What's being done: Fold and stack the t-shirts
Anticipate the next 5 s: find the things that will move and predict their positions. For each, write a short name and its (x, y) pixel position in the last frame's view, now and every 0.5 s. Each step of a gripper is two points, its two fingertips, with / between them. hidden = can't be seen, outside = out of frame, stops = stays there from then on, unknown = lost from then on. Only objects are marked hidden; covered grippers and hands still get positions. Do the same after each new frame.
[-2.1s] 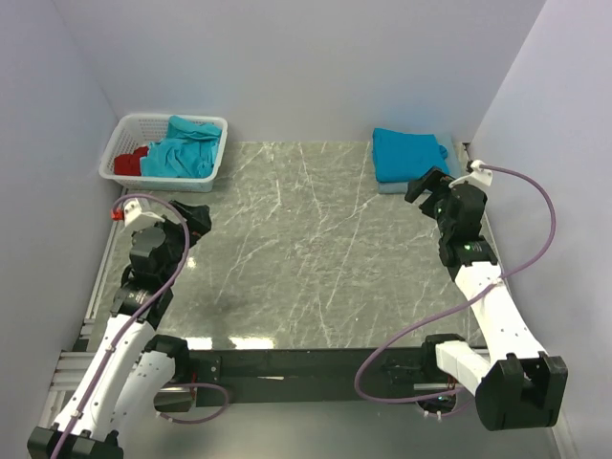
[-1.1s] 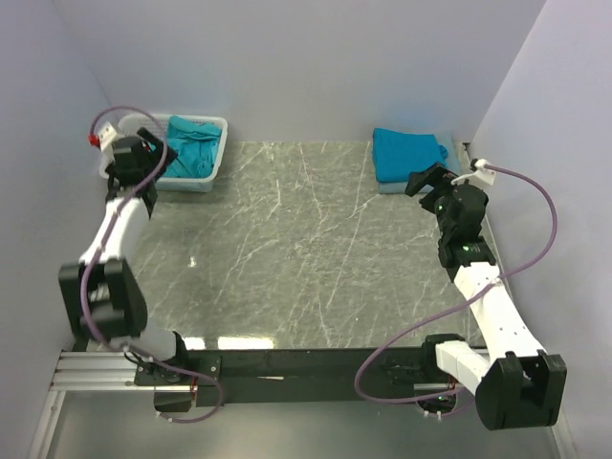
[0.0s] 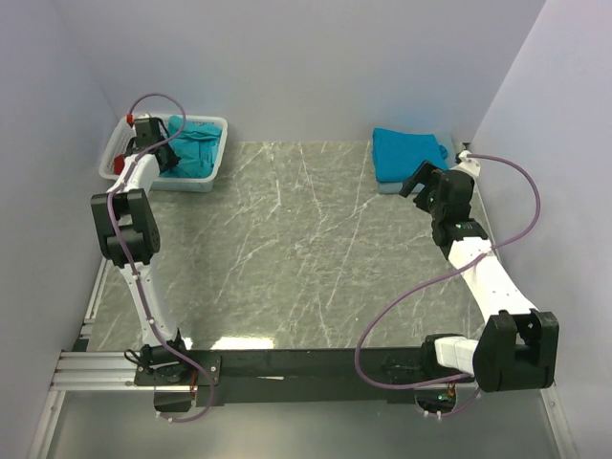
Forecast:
teal t-shirt: (185, 149) (185, 148) (173, 135) (205, 131) (291, 190) (301, 256) stops
robot's left gripper: (171, 164)/(174, 163) (169, 145)/(169, 145) (157, 87)/(157, 87) (202, 58)/(202, 58) (264, 89)/(264, 89) (223, 191)/(248, 181) (236, 214)/(261, 203) (256, 261)/(280, 254) (265, 262)/(271, 260) (267, 257)/(269, 257) (264, 245)/(264, 245)
robot's right gripper: (407, 181)/(433, 195) (407, 182)/(433, 196) (410, 178)/(436, 192) (410, 177)/(436, 191) (412, 178)/(438, 192) (404, 185)/(431, 198) (374, 205)/(402, 215) (374, 233)/(402, 242) (375, 234)/(403, 243) (373, 237)/(401, 245) (362, 241)/(388, 246)

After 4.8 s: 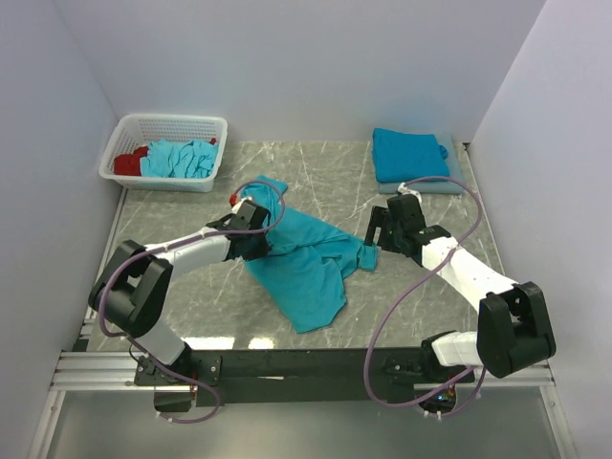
robot's left gripper: (266, 253)/(266, 253) (253, 229)/(253, 229) (244, 238)/(271, 229) (269, 250)/(271, 250) (268, 255)/(275, 254) (271, 259)/(275, 259) (267, 242)/(267, 242) (226, 232)/(226, 232) (219, 230)/(219, 230) stops
robot's right gripper: (367, 239)/(394, 245) (359, 250)/(383, 253) (353, 251)/(375, 254) (354, 250)/(376, 253) (356, 252)/(379, 254) (358, 255)/(381, 257) (358, 254)/(381, 256) (343, 269)/(366, 266) (356, 233)/(379, 235) (348, 230)/(368, 232) (362, 236)/(362, 236)

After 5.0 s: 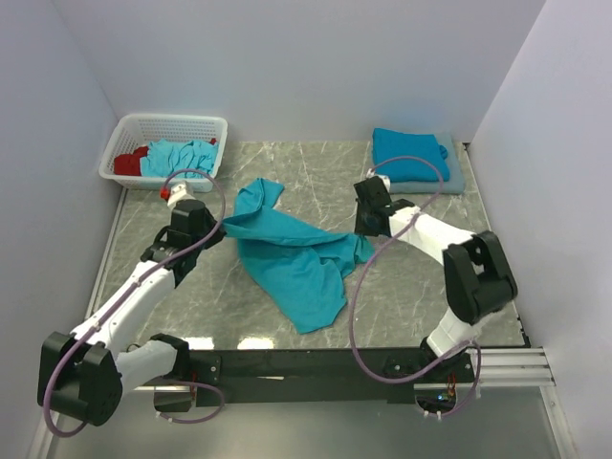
teal t-shirt: (296, 253) (303, 212) (297, 197) (315, 244) (314, 255) (314, 260) (314, 260) (318, 255) stops
robot's left gripper: (221, 226)/(221, 226) (191, 154)/(191, 154) (128, 125)/(128, 125) (164, 123)/(164, 123) (201, 224)/(228, 207) (213, 216)/(239, 200) (230, 236)/(253, 221) (232, 245)/(254, 229) (204, 256)/(226, 234) (194, 289)/(207, 270) (201, 283)/(206, 275)
robot's right gripper: (362, 231)/(362, 231) (393, 166)/(393, 166) (488, 152)/(488, 152) (480, 127)/(480, 127) (363, 201)/(388, 201) (366, 212)/(391, 215) (381, 232)/(404, 239) (387, 224)/(408, 232) (394, 212)/(417, 218) (387, 192)/(412, 198) (383, 198)/(408, 204)

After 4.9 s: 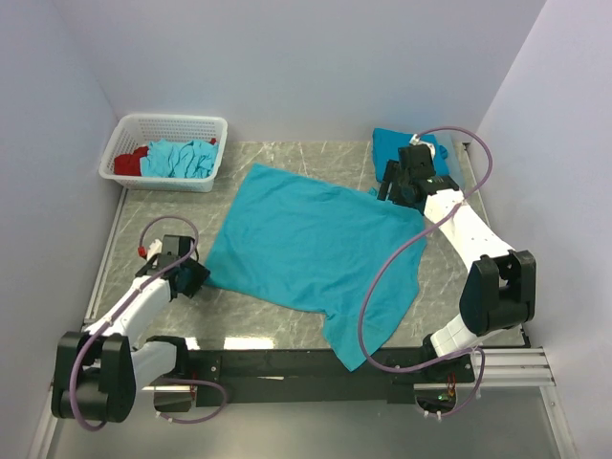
robot's left gripper: (199, 287)/(207, 276) (204, 278)/(204, 278) (203, 277)/(203, 277) (204, 279)/(204, 279) (204, 281)/(204, 281) (198, 280)/(198, 280) (199, 277)/(199, 277) (204, 244)/(204, 244) (214, 224)/(214, 224) (213, 217)/(229, 197) (226, 217)/(247, 198)
robot's right gripper: (384, 196)/(409, 202) (363, 212)/(389, 214) (329, 335)/(346, 319) (341, 371)/(353, 356) (352, 365)/(352, 365) (352, 369)/(352, 369) (354, 332)/(354, 332) (371, 284)/(371, 284) (381, 262)/(381, 262) (375, 245)/(396, 243) (355, 252)/(381, 252)

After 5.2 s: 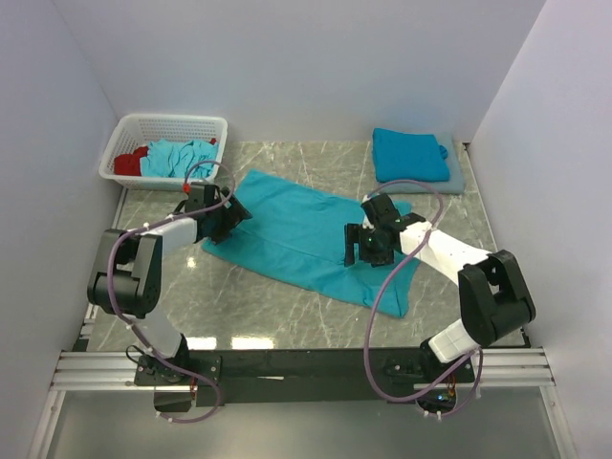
teal t-shirt: (316, 243) (306, 272) stops
robot's left gripper: (231, 235)/(251, 217) (213, 282)/(233, 260) (190, 251)/(211, 226) (190, 239)/(212, 216) (206, 223)/(229, 204) (213, 216)/(224, 209) (214, 213)/(222, 209) (222, 211)/(222, 211) stops
robot's right gripper: (346, 264)/(371, 265) (348, 305)/(372, 305) (326, 284)/(349, 282) (307, 279)/(331, 276) (323, 233)/(349, 233) (339, 226)/(365, 228) (340, 226)/(367, 227) (358, 212)/(385, 216) (362, 207)/(387, 211) (363, 204)/(386, 208) (365, 207)/(382, 210)

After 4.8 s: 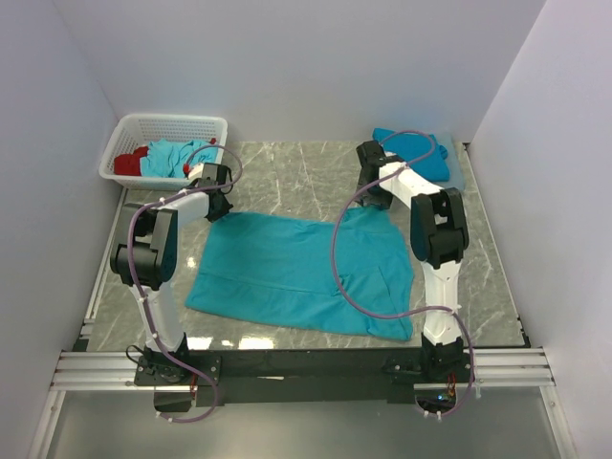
teal t-shirt: (306, 273) (306, 273) (306, 273) (305, 274) (304, 279) (302, 286) stops
robot's left gripper: (220, 214)/(220, 214) (221, 215)/(221, 215) (221, 215)/(221, 215) (217, 220)/(217, 220) (211, 221)/(211, 221) (205, 235)/(205, 235) (201, 244)/(202, 243) (172, 266)/(188, 239) (208, 248)/(227, 226) (214, 256)/(234, 235) (216, 242)/(236, 223)
robot's right gripper: (364, 205)/(382, 208) (372, 209)/(375, 210) (372, 213)/(372, 213) (370, 219)/(370, 219) (370, 232)/(370, 232) (369, 255)/(369, 255) (366, 268)/(366, 268) (343, 313)/(365, 308) (330, 284)/(357, 280) (321, 328)/(344, 320) (339, 281)/(365, 281)

